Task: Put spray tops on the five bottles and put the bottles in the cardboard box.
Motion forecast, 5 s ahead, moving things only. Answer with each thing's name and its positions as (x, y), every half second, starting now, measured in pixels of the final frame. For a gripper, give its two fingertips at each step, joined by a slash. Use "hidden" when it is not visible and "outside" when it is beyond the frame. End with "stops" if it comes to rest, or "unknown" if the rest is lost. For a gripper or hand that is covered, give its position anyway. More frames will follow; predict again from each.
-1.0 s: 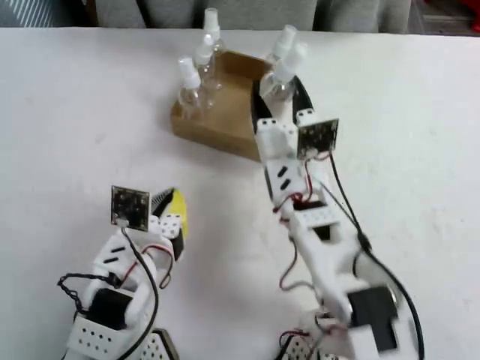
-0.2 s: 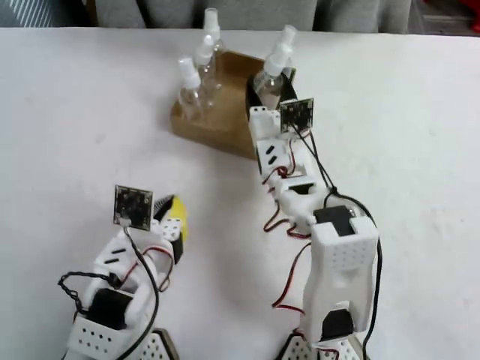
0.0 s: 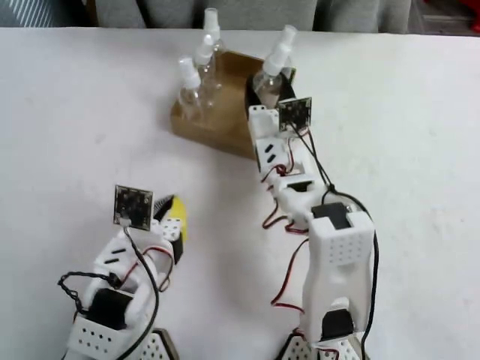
clear spray bottle: (269, 83) (266, 90) (266, 92) (266, 92) (268, 91) (267, 93) (265, 94) (269, 100) stops
right gripper: (250, 76)/(281, 72) (249, 84)/(279, 77) (249, 87)/(279, 79) (249, 87)/(279, 79) (250, 87)/(281, 78) (250, 88)/(281, 78) (247, 89)/(278, 78) (249, 92)/(290, 82) (250, 94)/(294, 84) (249, 100)/(301, 92) (254, 94)/(312, 91)

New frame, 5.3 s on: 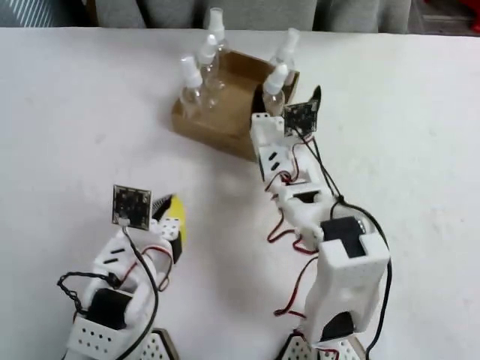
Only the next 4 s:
left gripper: (172, 194)/(175, 195) (172, 194)/(175, 195) (166, 195)/(169, 196) (161, 209)/(164, 210) (156, 225)/(159, 226) (151, 241)/(155, 243) (151, 248)/(155, 250) stops
right gripper: (259, 84)/(319, 85) (269, 104)/(331, 106) (302, 121)/(323, 121) (305, 158)/(316, 158) (299, 200)/(309, 200) (293, 243)/(302, 243) stops

